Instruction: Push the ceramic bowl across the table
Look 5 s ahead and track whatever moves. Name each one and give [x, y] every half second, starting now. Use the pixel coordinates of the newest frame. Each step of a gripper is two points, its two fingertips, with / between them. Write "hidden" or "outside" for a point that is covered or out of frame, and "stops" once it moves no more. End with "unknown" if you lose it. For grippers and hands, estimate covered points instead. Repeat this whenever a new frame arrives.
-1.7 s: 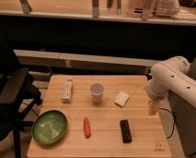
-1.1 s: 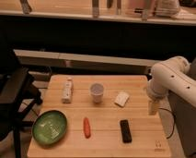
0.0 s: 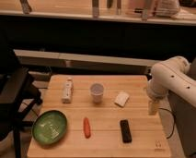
robot's right gripper: [151, 114]/[145, 91] [149, 114]/[143, 92] [137, 114]/[130, 92] [132, 115]/[123, 93] [124, 118]/[113, 96] [116, 118]/[105, 97] [111, 120]/[99, 99] [105, 121]/[92, 101] [99, 122]/[86, 103] [97, 123]/[84, 104] [94, 124]/[81, 105]

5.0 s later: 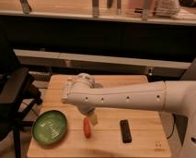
robot's right gripper: [94, 124]/[81, 105] [92, 125]/[79, 107] [92, 126]/[79, 109] [90, 128]/[78, 110] [89, 130]/[77, 112] [88, 132]/[76, 114] [88, 133]/[77, 117] [86, 132]/[79, 121] [86, 132]/[81, 125] [83, 130]/[82, 128] [81, 130]/[80, 129]

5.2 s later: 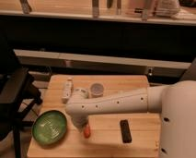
robot's right gripper: [81, 130]/[80, 129] [78, 131]/[77, 130] [77, 132]/[76, 131] [75, 132]/[74, 131] [74, 132]/[73, 131] [74, 131]/[73, 130] [73, 131]/[72, 130] [73, 130]/[72, 129] stops

